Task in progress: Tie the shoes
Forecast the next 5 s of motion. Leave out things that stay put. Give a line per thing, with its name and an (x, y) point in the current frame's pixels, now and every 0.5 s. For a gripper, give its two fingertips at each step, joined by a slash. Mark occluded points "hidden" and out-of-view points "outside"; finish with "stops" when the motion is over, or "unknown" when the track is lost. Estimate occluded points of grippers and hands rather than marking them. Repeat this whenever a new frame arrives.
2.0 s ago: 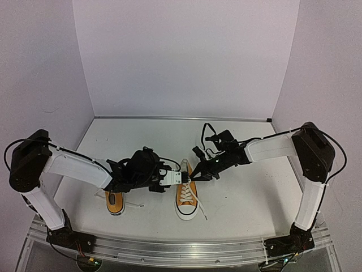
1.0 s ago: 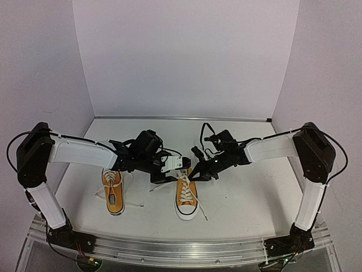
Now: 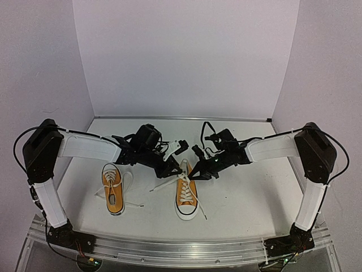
left gripper: (183, 171)/(182, 173) (181, 175)/(179, 177) (178, 173)/(177, 174) (176, 171)/(175, 173) (176, 172)/(175, 174) (176, 172)/(175, 174) (176, 172)/(175, 174) (174, 173)/(173, 175) (169, 173)/(167, 176) (163, 189)/(161, 192) (170, 199)/(169, 202)
right gripper: (188, 177)/(189, 180) (192, 175)/(193, 178) (200, 178)/(201, 180) (203, 177)/(205, 180) (191, 166)/(199, 171) (192, 170)/(197, 174) (194, 175)/(196, 177) (200, 178)/(202, 180) (199, 177)/(200, 179) stops

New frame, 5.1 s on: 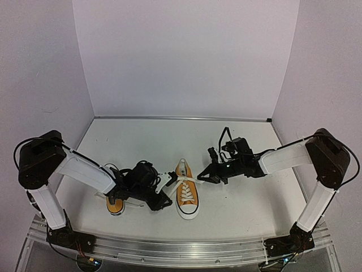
left gripper: (173, 201)/(171, 204) (191, 198)/(190, 200) (206, 194)/(205, 197) (198, 189)/(196, 192) (177, 187)/(176, 190) (173, 187)/(172, 189) (168, 182)/(167, 185) (159, 177)/(158, 179) (154, 176)/(153, 178) (150, 177)/(149, 180) (150, 178)/(149, 181)
right gripper: (197, 177)/(198, 180) (196, 177)/(197, 179) (196, 176)/(197, 178) (195, 175)/(198, 178) (195, 173)/(202, 178) (197, 172)/(205, 178) (197, 172)/(205, 178) (196, 172)/(203, 177) (194, 173)/(201, 178) (190, 175)/(197, 180) (188, 177)/(193, 180)

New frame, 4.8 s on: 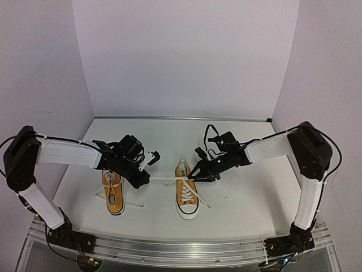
left gripper: (150, 179)/(149, 182) (151, 175)/(150, 179) (159, 178)/(158, 181) (168, 187)/(166, 190) (172, 189)/(170, 192) (171, 186)/(170, 188) (169, 185)/(168, 187) (167, 176)/(166, 179) (170, 176)/(169, 180) (170, 176)/(169, 179) (165, 174)/(164, 176)
right gripper: (187, 177)/(194, 181) (189, 176)/(191, 179) (190, 175)/(191, 178) (190, 175)/(191, 177) (190, 175)/(191, 177) (191, 176)/(192, 178) (192, 177)/(193, 179) (192, 177)/(193, 179) (192, 177)/(193, 179) (192, 178)/(194, 180) (196, 179)/(197, 181)

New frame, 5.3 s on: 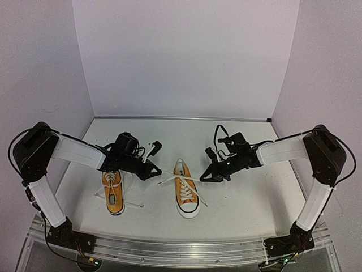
left gripper: (162, 171)/(161, 173) (161, 169)/(159, 171) (161, 168)/(159, 171) (165, 167)/(164, 170) (171, 163)/(169, 166) (172, 172)/(171, 174) (171, 169)/(169, 171) (166, 167)/(164, 169) (162, 167)/(160, 170) (161, 165)/(159, 169) (164, 166)/(163, 169)

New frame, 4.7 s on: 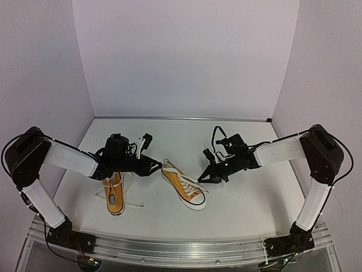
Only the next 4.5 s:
left gripper: (162, 164)/(161, 167) (165, 167)/(164, 171) (168, 167)/(168, 170) (171, 164)/(171, 168) (168, 162)/(167, 165) (164, 162)/(162, 165) (161, 163)/(159, 166) (164, 169)/(164, 172) (166, 159)/(166, 162) (150, 148)/(150, 151)
right gripper: (197, 180)/(199, 182) (197, 180)/(199, 182) (197, 180)/(199, 182) (197, 180)/(199, 182) (197, 180)/(199, 182) (197, 180)/(199, 182) (195, 182)/(197, 185) (191, 187)/(193, 189) (192, 183)/(196, 186) (204, 170)/(207, 173)

